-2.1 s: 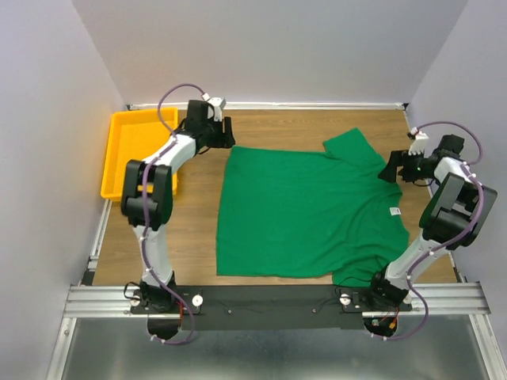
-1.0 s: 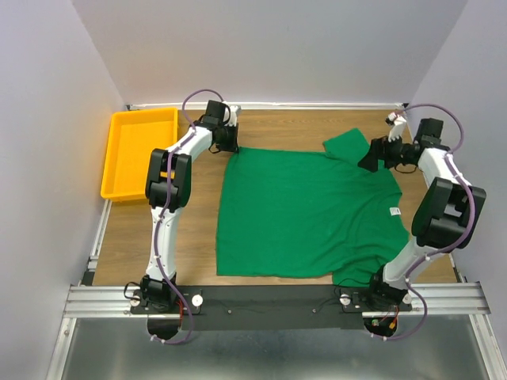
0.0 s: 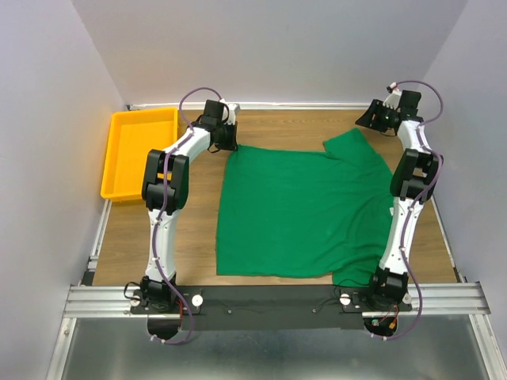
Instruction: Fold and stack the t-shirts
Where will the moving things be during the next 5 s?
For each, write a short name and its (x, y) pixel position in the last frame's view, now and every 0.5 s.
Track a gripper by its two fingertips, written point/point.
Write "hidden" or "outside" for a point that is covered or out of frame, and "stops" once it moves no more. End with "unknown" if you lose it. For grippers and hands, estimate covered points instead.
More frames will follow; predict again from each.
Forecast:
green t-shirt: (311, 211) (311, 211) (311, 211) (308, 205) (301, 186) (310, 119) (331, 112) (335, 140) (306, 168) (287, 184) (284, 180)
robot's left gripper: (237, 148)/(237, 148) (237, 148)/(237, 148) (238, 149)/(238, 149) (234, 127)/(234, 127) (223, 113)/(223, 113) (187, 64)/(187, 64) (164, 69)/(164, 69) (168, 97)/(168, 97) (208, 120)/(208, 120) (208, 118)/(208, 118) (206, 114)/(206, 114)
robot's right gripper: (354, 123)/(364, 126) (353, 129)/(357, 131) (355, 132)/(355, 132) (354, 134)/(354, 134) (381, 97)/(381, 97) (455, 11)/(455, 11) outside outside (398, 88)/(398, 88) (355, 106)/(355, 106) (361, 98)/(361, 98)

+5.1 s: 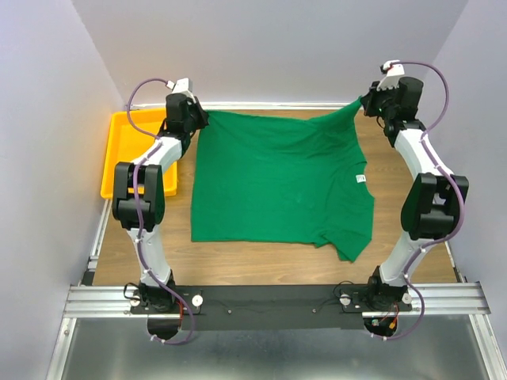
green t-shirt: (284, 180) (304, 130) (311, 177) (278, 218) (272, 205) (274, 199) (278, 191) stops
robot's left gripper: (206, 114)/(206, 114) (166, 77)/(166, 77) (112, 88)/(112, 88) (201, 123)/(201, 123) (216, 121)/(216, 121) (215, 112)/(215, 112) (215, 118)/(215, 118) (213, 111)/(213, 111) (216, 110)/(216, 110) (217, 112)/(217, 112) (216, 115)/(216, 115)
robot's right gripper: (361, 99)/(361, 99) (461, 19)/(461, 19) outside (373, 115)/(373, 115) (357, 131)/(357, 131) (362, 115)/(362, 115) (363, 101)/(363, 101) (365, 102)/(365, 102) (360, 111)/(360, 111) (359, 116)/(359, 116) (357, 124)/(357, 124)

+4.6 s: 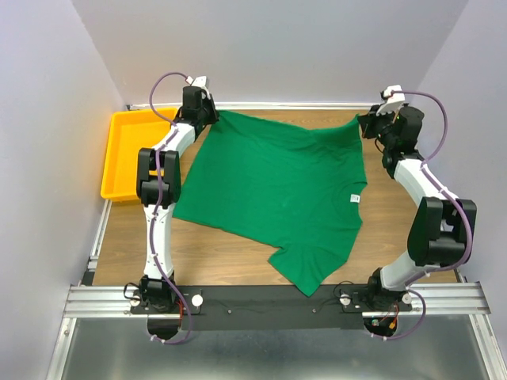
green t-shirt: (278, 190) (278, 191) (278, 195) (278, 196) (277, 197) (277, 198) (277, 200) (277, 201) stops
robot's left gripper: (216, 114)/(216, 114) (216, 115)/(216, 115) (215, 121)/(215, 121) (212, 125)/(212, 125) (210, 125)/(210, 125) (209, 127)/(209, 127) (209, 129)/(209, 129) (207, 132)/(209, 132) (191, 115)/(204, 113) (183, 98)/(198, 97) (166, 106)/(183, 105)
robot's right gripper: (359, 117)/(359, 117) (357, 125)/(357, 125) (356, 130)/(356, 130) (356, 131)/(356, 131) (356, 133)/(356, 133) (355, 138)/(355, 138) (354, 143)/(354, 143) (354, 145)/(354, 145) (351, 154)/(351, 154) (349, 159)/(349, 159) (344, 172)/(344, 172)

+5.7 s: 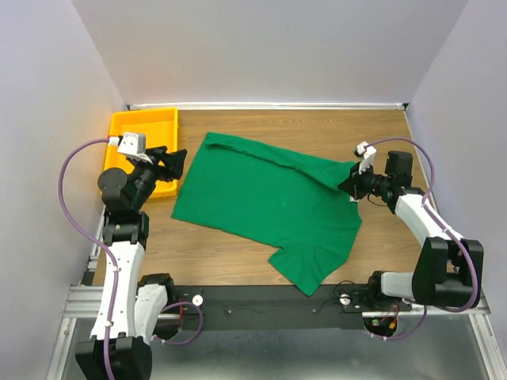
robot's right gripper: (339, 186)/(339, 186) (330, 193)/(330, 193) (324, 194)/(324, 194) (321, 190)/(321, 190) (314, 191)/(314, 191) (315, 192)/(315, 192) (313, 207)/(315, 204) (314, 184)/(321, 180) (313, 183)/(319, 182) (311, 180)/(311, 180) (285, 196)/(287, 194)

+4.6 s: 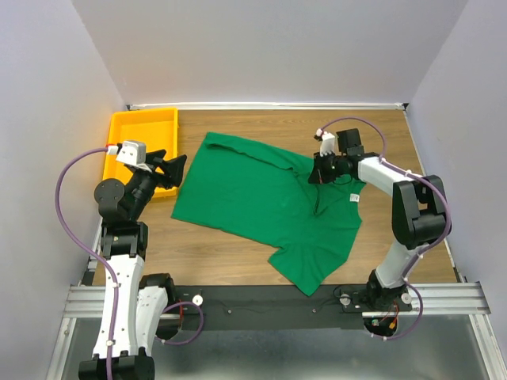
green t-shirt: (277, 205) (277, 205) (277, 205) (277, 205) (278, 205) (280, 204) (285, 202) (291, 200) stops
robot's left gripper: (166, 149)/(185, 154) (166, 149)/(185, 154) (187, 160)/(203, 159) (195, 151)/(210, 151) (195, 152)/(210, 151) (195, 151)/(210, 151) (216, 136)/(230, 135) (212, 145)/(226, 139) (216, 144)/(227, 137) (222, 135)/(222, 135) (218, 135)/(218, 135)
robot's right gripper: (308, 181)/(308, 181) (283, 199)/(286, 196) (352, 167)/(364, 167) (352, 177)/(363, 179) (355, 176)/(360, 177) (362, 177)/(362, 177) (369, 169)/(369, 169) stops

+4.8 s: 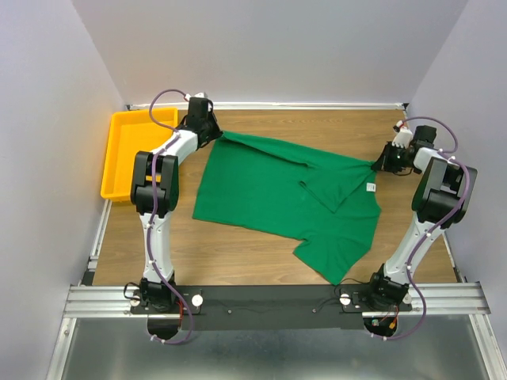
robot's left gripper: (219, 133)/(219, 133) (217, 138)/(219, 138) (209, 133)/(220, 131) (219, 129)/(226, 127) (218, 133)/(225, 131) (219, 135)/(225, 133) (223, 133)/(223, 133) (223, 123)/(223, 123) (222, 124)/(222, 124) (221, 115)/(223, 114) (205, 100)/(214, 97)
robot's right gripper: (372, 168)/(372, 168) (372, 168)/(372, 168) (371, 168)/(374, 168) (371, 167)/(376, 168) (371, 167)/(376, 168) (371, 167)/(376, 168) (371, 168)/(376, 168) (372, 168)/(376, 168) (372, 168)/(376, 168) (374, 166)/(378, 167) (373, 166)/(387, 165)

